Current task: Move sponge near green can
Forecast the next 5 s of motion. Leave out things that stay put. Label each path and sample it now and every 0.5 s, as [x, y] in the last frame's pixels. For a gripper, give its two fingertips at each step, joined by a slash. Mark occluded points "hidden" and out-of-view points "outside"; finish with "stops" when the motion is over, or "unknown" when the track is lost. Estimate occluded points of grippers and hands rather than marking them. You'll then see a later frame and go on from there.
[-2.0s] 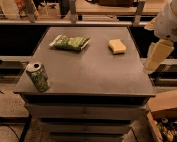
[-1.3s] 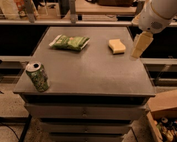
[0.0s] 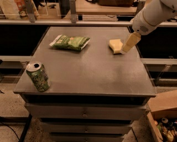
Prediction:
yellow sponge: [117, 46] [117, 46] [117, 46] [117, 46] [117, 45] [117, 44] [114, 46] [109, 48] [102, 52] [95, 56] [88, 59]
robot gripper with yellow fingers: [123, 53]/[131, 22] [120, 54]/[127, 29] [118, 55]/[124, 36] [116, 55]/[121, 41] [116, 53]/[118, 44] [116, 52]/[117, 45] [115, 54]/[115, 46] [113, 57]/[112, 49] [107, 61]/[105, 53] [100, 64]/[98, 56] [93, 68]/[92, 58]

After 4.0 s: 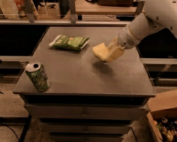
yellow sponge: [102, 52] [95, 56] [88, 59] [83, 62] [81, 62] [79, 62] [73, 62] [68, 63] [64, 65] [60, 66] [56, 68]
robot gripper with yellow fingers: [107, 61]/[105, 53] [100, 64]/[98, 56] [93, 68]/[92, 58] [89, 70]/[87, 60] [87, 70]/[85, 60] [85, 70]/[83, 60] [81, 70]/[78, 59] [77, 72]/[73, 60] [74, 74]/[69, 62] [70, 74]/[65, 63] [66, 76]/[61, 65]

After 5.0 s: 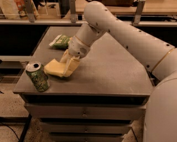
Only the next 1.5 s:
yellow sponge: [56, 68] [54, 71] stops
robot gripper with yellow fingers: [66, 76]/[61, 65] [63, 79]/[56, 65] [66, 82]/[54, 59] [65, 77]/[53, 54]

